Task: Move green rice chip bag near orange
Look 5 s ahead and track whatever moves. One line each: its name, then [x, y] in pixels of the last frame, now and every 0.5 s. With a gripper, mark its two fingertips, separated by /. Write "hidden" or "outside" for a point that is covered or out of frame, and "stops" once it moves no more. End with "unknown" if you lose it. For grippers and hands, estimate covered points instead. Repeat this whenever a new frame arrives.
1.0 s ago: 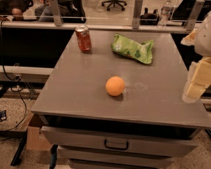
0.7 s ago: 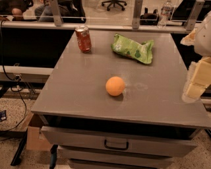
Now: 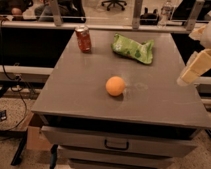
green rice chip bag: [133, 49] [133, 49] [133, 49] [133, 49] [133, 49] [133, 49] [133, 49] [133, 49] [133, 49] [132, 48] [128, 46]
robot gripper: [180, 83]/[185, 71] [171, 74]/[175, 66] [162, 66]/[166, 61] [155, 60]/[159, 56] [151, 58]/[155, 55] [147, 57]/[151, 54] [141, 58]/[146, 54] [139, 59]/[143, 55] [136, 60]/[140, 55] [137, 59]/[140, 55] [139, 58]/[140, 55]

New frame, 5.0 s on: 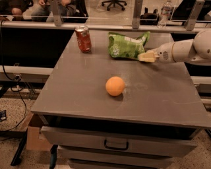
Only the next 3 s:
green rice chip bag: [128, 46] [127, 50] [125, 58] [125, 63] [125, 65] [125, 66] [126, 67]
robot gripper: [139, 58]/[140, 55] [141, 59]/[142, 57] [142, 66]/[143, 64] [143, 72]/[144, 69] [142, 74]/[144, 70] [143, 76]/[146, 71] [147, 78]/[150, 72]

